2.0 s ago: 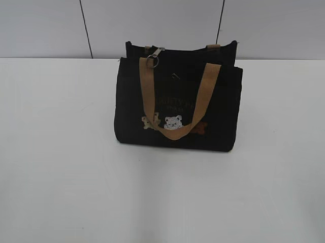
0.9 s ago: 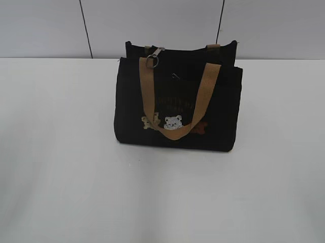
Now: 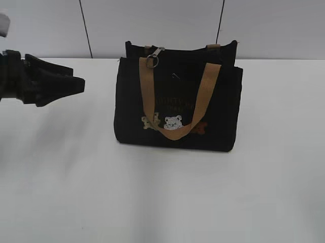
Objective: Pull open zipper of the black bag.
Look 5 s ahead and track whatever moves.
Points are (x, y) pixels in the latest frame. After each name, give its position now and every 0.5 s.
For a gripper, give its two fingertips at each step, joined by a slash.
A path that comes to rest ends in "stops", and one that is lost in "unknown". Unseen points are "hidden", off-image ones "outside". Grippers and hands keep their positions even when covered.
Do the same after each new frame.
robot's left gripper: (71, 73)/(81, 84) (111, 88)/(119, 98) (127, 102)/(131, 107) (130, 104)/(130, 105) (131, 106)/(131, 106) (131, 106)/(131, 106) (131, 106)/(131, 106) (131, 106)/(131, 106) (131, 106)/(132, 106) (131, 108)/(131, 108) (131, 109)/(131, 110)
robot's right gripper: outside outside outside outside outside outside (241, 66)/(257, 55) (167, 64)/(179, 56) (150, 73)/(163, 67) (146, 71)/(159, 67) (140, 79)/(153, 74)

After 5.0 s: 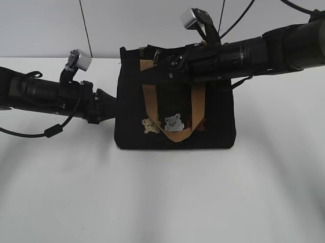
metal zipper pull with ring: (156, 62) (158, 61) (160, 60) (162, 60) (162, 60) (162, 60) (164, 61) (172, 59) (200, 53) (236, 48) (226, 57)
robot's right gripper: (139, 80)/(152, 75) (146, 78)/(153, 75) (149, 77)/(157, 74) (153, 76)/(162, 72) (159, 73)/(165, 71) (169, 67)/(169, 67) (170, 71)/(170, 71) (184, 63)/(184, 63) (215, 54)/(215, 54) (253, 47)/(253, 47) (248, 43)/(258, 42)

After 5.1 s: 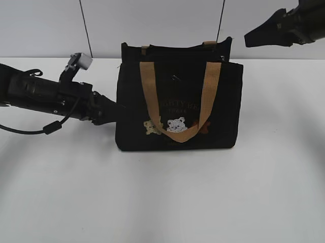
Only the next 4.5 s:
robot's left gripper: (125, 110)/(131, 115) (98, 95)/(109, 101) (38, 94)/(54, 103) outside outside stops
robot's right gripper: (246, 41)/(259, 39) (241, 63)/(255, 53) (276, 66)/(295, 52) outside outside stops

